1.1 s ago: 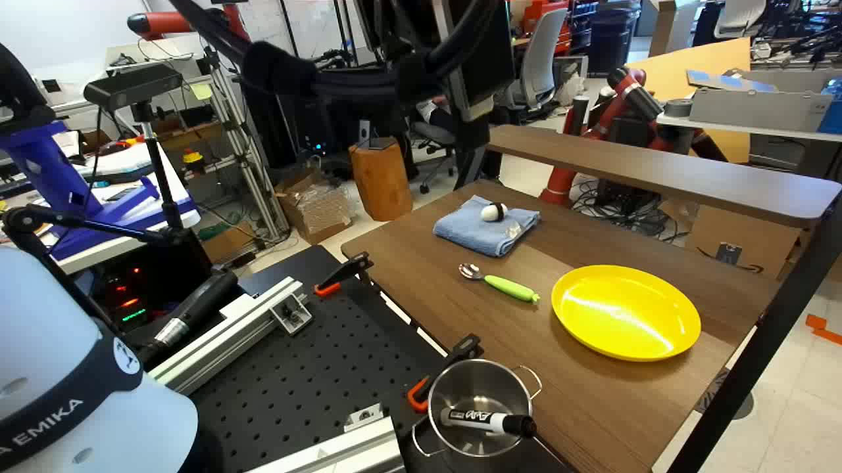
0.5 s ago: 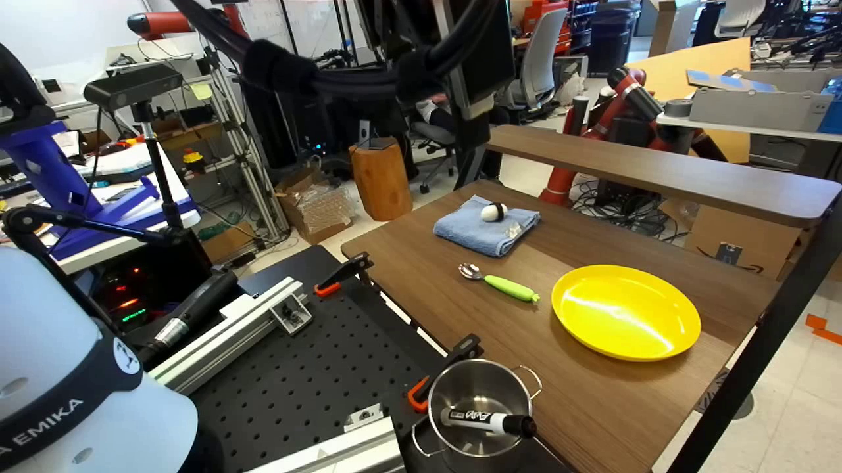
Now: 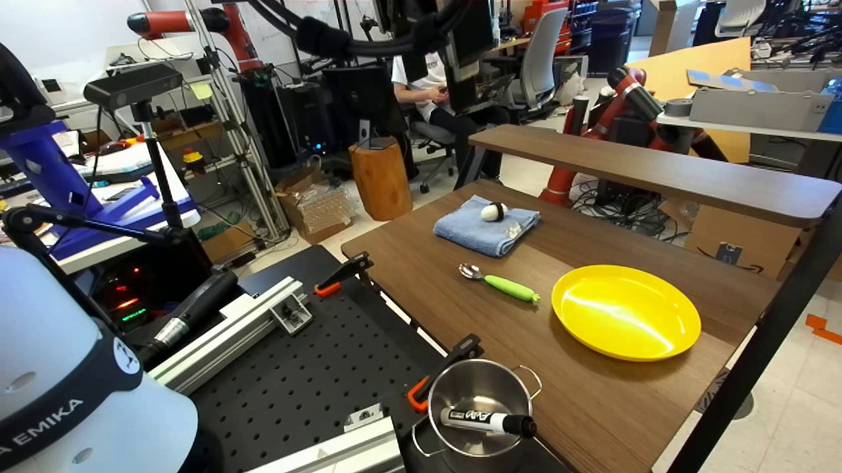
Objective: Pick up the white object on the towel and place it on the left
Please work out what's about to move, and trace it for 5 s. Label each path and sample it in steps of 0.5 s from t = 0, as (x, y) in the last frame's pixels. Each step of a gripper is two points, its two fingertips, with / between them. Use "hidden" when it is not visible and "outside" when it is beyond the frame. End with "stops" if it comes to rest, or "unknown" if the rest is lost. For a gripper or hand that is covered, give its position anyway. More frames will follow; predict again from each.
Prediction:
white plush with black band: (493, 212) (493, 212) (493, 212) (493, 212) (493, 212) (493, 212) (493, 212) (484, 209) (469, 206) (453, 202) (425, 222)
gripper: (466, 105)/(422, 80) (490, 88)/(460, 70) (503, 120)/(480, 101) (501, 157)/(485, 138) (504, 189)/(492, 171) (504, 208)/(494, 192) (502, 214)/(491, 200) (504, 220)/(499, 213) (499, 208)/(497, 205) (470, 200)/(467, 198) (432, 224)/(429, 223)

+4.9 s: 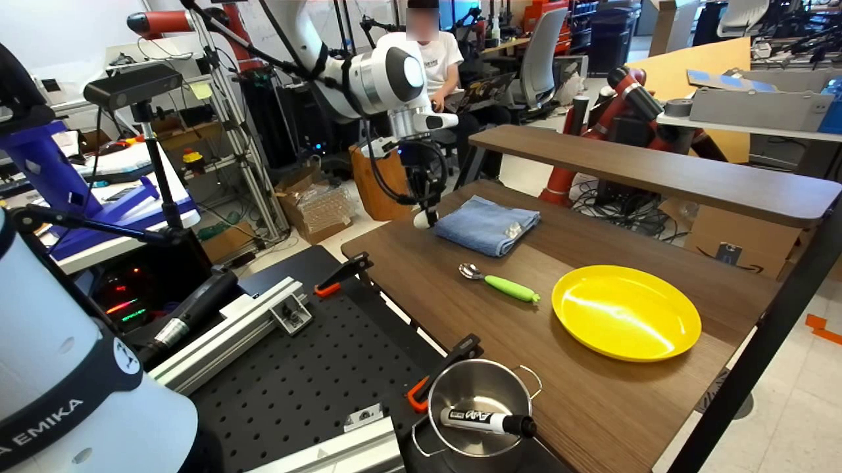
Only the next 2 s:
white plush with black band: (425, 219) (422, 235) stops
gripper: (434, 221)/(431, 220) (431, 236)/(427, 236) (438, 236)/(422, 233) (441, 219)/(420, 216) (436, 191)/(415, 188)

